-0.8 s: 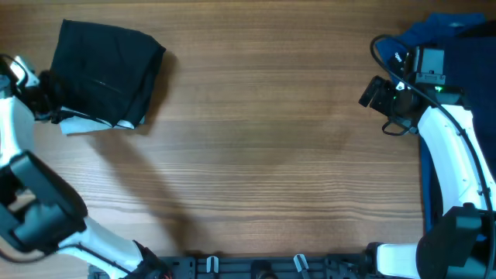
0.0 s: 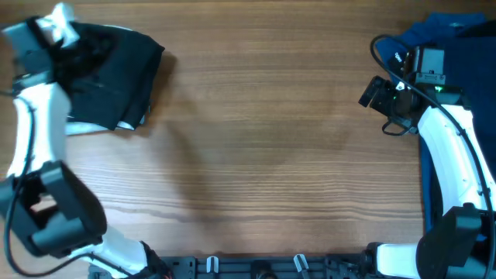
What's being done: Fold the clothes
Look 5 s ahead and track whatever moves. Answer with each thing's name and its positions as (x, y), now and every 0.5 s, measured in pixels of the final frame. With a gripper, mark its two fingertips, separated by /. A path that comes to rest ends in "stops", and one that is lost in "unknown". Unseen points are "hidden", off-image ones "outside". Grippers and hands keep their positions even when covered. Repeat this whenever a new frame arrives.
robot's left gripper: (116, 38)/(117, 37) (152, 50)/(154, 49) (113, 20)/(114, 18) (86, 54)/(88, 50) (79, 3)/outside (115, 37)/(128, 8) stops
robot's right gripper: (367, 97)/(401, 116) (367, 97)/(401, 116) (367, 97)/(401, 116) (367, 97)/(401, 116) (367, 97)/(401, 116) (367, 97)/(401, 116) (367, 97)/(401, 116) (368, 94)/(412, 105) (368, 149)/(406, 150) (359, 136)/(397, 135) (345, 143)/(390, 136)

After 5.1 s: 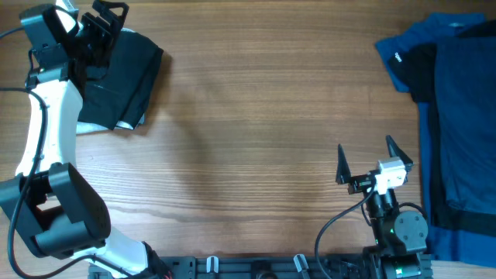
robot's left gripper: (115, 37)/(127, 8) (115, 37)/(127, 8) (115, 37)/(127, 8) (115, 37)/(127, 8) (121, 63)/(134, 31) (90, 113)/(118, 89) (117, 161)/(141, 142) (123, 154)/(145, 137) (124, 157)/(146, 141) (117, 152)/(157, 145) (115, 150)/(159, 148)

